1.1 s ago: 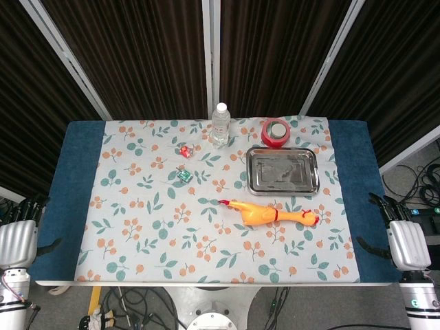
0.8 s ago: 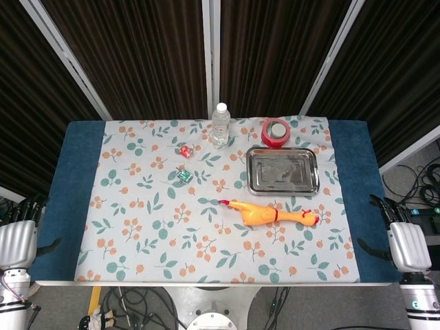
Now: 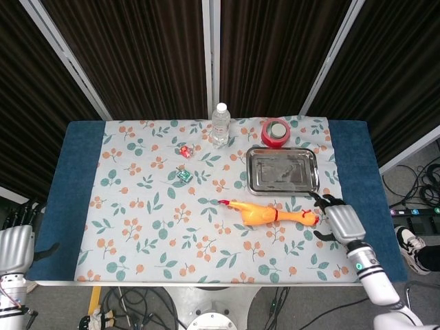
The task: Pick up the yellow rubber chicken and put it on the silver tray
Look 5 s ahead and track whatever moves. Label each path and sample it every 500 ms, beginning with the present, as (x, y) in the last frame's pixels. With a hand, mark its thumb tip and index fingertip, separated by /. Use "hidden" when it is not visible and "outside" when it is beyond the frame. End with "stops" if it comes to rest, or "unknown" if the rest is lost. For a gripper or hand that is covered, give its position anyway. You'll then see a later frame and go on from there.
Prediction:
yellow rubber chicken: (267, 214) (267, 214) (263, 212) (243, 200) (205, 190) (178, 183) (167, 175) (164, 173) (164, 172) (161, 170) (159, 171)
left robot hand: (58, 244)/(43, 204) (56, 247)/(41, 206) (54, 247)/(40, 206) (80, 224)/(68, 181) (121, 197)/(117, 152) (137, 185)/(142, 149) (136, 175)/(149, 152) (138, 178)/(146, 149) (144, 190)/(144, 145) (152, 191)/(153, 151) (149, 188)/(146, 161)
right robot hand: (314, 232)/(309, 192) (289, 227)/(280, 201) (283, 217)/(276, 204) (266, 199)/(257, 188) (229, 184)/(217, 173) (197, 178)/(186, 165) (180, 174)/(171, 159) (178, 173)/(170, 156) (178, 172)/(171, 156) (174, 171)/(167, 155) (173, 173)/(164, 157)

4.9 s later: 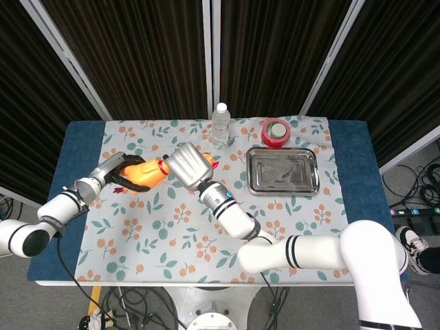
yellow rubber chicken: (159, 171) (159, 171) (159, 171) (160, 171) (159, 171) (159, 171) (176, 181) (224, 173) (277, 166) (289, 174) (287, 183)
left robot hand: (149, 188)/(145, 162) (151, 187)/(148, 161) (149, 184)/(142, 162) (149, 182)/(147, 159) (147, 182)/(144, 160) (146, 180)/(138, 161) (133, 186)/(124, 144) (111, 184)/(93, 138) (101, 195)/(82, 150) (99, 195)/(78, 152) (88, 201)/(67, 157)
right robot hand: (173, 173)/(164, 157) (173, 173)/(164, 157) (173, 174)/(165, 159) (174, 173)/(166, 157) (173, 174)/(166, 159) (173, 175)/(165, 161) (192, 178)/(183, 164) (246, 173)/(236, 161) (297, 170)/(291, 159) (311, 174)/(304, 158) (323, 186)/(318, 158)

